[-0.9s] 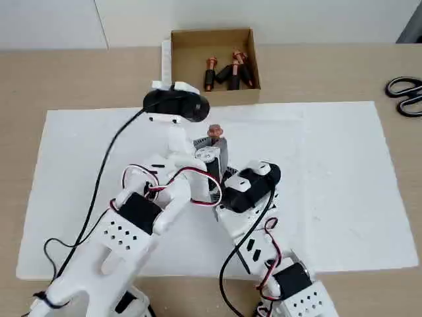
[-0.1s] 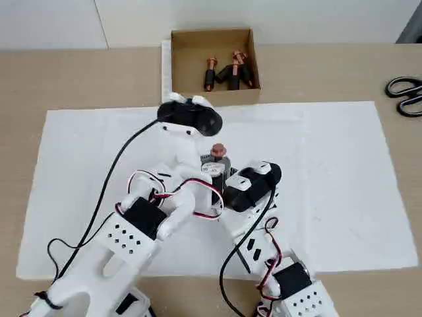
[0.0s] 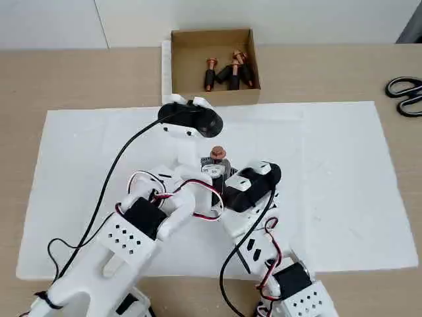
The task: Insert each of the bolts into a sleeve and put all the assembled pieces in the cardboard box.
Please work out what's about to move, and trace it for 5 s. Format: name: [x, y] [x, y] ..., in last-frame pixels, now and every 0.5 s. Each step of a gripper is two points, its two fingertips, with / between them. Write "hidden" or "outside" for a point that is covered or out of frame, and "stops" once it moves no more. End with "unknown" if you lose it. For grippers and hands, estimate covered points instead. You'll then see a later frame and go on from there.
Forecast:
copper bolt: [218, 157] [219, 162] [228, 167] [220, 172] [222, 179] hidden hidden hidden hidden [196, 73] [202, 73]
black sleeve: hidden hidden hidden [221, 179] hidden hidden hidden hidden hidden [195, 77] [200, 77]
left gripper: [213, 158]/[225, 160] [213, 164]/[225, 165] [204, 156]/[237, 163] [196, 118]/[240, 121] [129, 122]/[173, 110] [111, 148]/[150, 145] [111, 148]/[150, 145] [111, 148]/[150, 145] [111, 147]/[150, 144] [88, 141]/[137, 133] [99, 162]/[144, 156]
right gripper: [212, 176]/[226, 169] [212, 176]/[226, 169] [222, 174]/[235, 166] [212, 176]/[226, 168] [214, 183]/[228, 176] [218, 114]/[231, 108] [199, 53]/[211, 49] [194, 66]/[206, 61] [194, 66]/[214, 56] [197, 41]/[228, 28] [242, 101]/[275, 89]

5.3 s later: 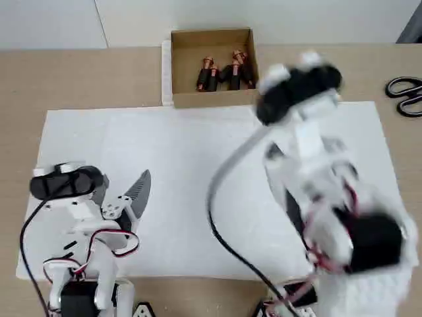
left gripper: [106, 175]/[148, 170] [114, 182]/[154, 177] [117, 186]/[156, 181] stops
right gripper: [269, 137]/[303, 125] [285, 192]/[308, 184] [276, 192]/[299, 183] [274, 194]/[296, 185] stops

